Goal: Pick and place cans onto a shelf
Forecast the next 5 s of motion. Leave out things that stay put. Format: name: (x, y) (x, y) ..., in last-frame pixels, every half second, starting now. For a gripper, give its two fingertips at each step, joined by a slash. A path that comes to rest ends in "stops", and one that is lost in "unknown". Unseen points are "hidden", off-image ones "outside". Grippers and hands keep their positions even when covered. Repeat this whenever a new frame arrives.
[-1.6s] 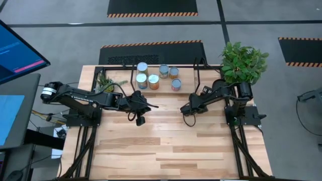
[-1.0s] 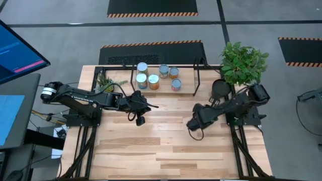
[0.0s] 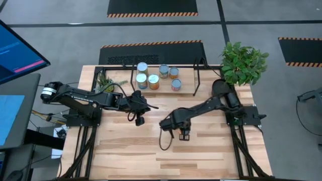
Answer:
robot's left gripper: (150, 109)/(150, 110) (149, 110)/(149, 110) (149, 110)/(149, 110) (148, 110)/(148, 110) (145, 110)/(145, 110) (169, 109)/(169, 109) (198, 102)/(198, 102) (199, 89)/(199, 89) (199, 90)/(199, 90) (177, 116)/(177, 117) (174, 117)/(172, 124)
robot's right gripper: (188, 127)/(188, 126) (180, 119)/(181, 114) (187, 120)/(189, 115) (200, 126)/(201, 124) (201, 115)/(201, 115) (206, 130)/(206, 130) (210, 138)/(210, 138) (209, 138)/(209, 138) (209, 138)/(209, 138) (212, 141)/(213, 141) (213, 142)/(214, 142)

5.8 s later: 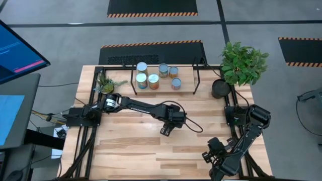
robot's left gripper: (174, 120)/(172, 125) (178, 117)/(178, 117) (189, 90)/(189, 90) (189, 81)/(189, 81) (189, 85)/(189, 85) (190, 87)/(190, 87) (188, 89)/(188, 89) (188, 88)/(188, 89) (189, 86)/(189, 88) (169, 96)/(169, 99) (149, 120)/(148, 123)
robot's right gripper: (215, 143)/(215, 143) (215, 143)/(215, 143) (214, 143)/(215, 142) (214, 142)/(215, 142) (214, 142)/(215, 141) (214, 142)/(215, 141) (214, 142)/(215, 141) (214, 142)/(215, 142) (213, 143)/(214, 143) (213, 150)/(213, 150) (191, 145)/(192, 145)

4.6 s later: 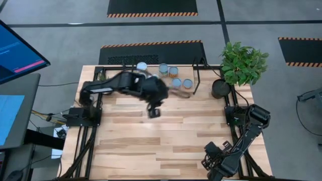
robot's left gripper: (162, 100)/(163, 103) (146, 124)/(145, 127) (146, 134)/(145, 136) (141, 128)/(140, 130) (137, 121)/(137, 122) (131, 115)/(130, 116) (127, 109)/(127, 110) stops
robot's right gripper: (212, 150)/(213, 150) (188, 143)/(189, 143) (179, 134)/(180, 133) (173, 124)/(174, 123) (176, 114)/(176, 113) (185, 111)/(185, 111) (193, 113)/(193, 112) (196, 112)/(196, 111) stops

